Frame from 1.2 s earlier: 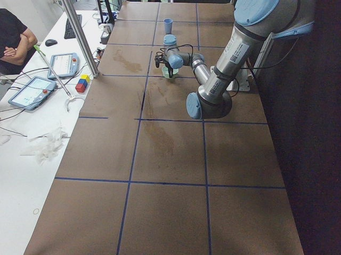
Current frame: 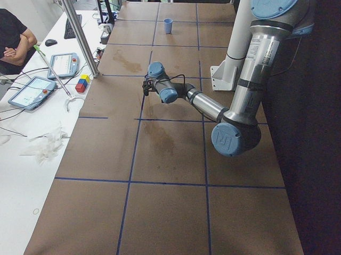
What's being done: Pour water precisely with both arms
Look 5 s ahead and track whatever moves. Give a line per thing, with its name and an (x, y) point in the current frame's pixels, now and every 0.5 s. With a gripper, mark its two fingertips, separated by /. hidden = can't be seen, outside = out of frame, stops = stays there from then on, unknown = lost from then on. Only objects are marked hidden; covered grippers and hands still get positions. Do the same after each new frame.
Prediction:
robot's left gripper: (166, 101)/(166, 100) (163, 121)/(163, 121) (159, 140)/(159, 139) (160, 151)/(160, 150) (163, 156)/(163, 155) (163, 157)/(163, 155) (159, 161)/(161, 150) (141, 153)/(145, 136) (132, 164)/(139, 146) (143, 183)/(150, 164) (149, 187)/(155, 167)
robot's right gripper: outside outside outside outside outside outside outside (174, 1)/outside (176, 3)/outside (178, 4)/(176, 1) (180, 5)/(178, 2)

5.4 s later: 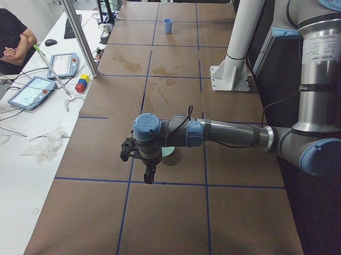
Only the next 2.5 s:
robot's left gripper: (152, 181)/(157, 161) (155, 182)/(160, 162) (158, 182)/(162, 162) (158, 177)/(162, 157) stops

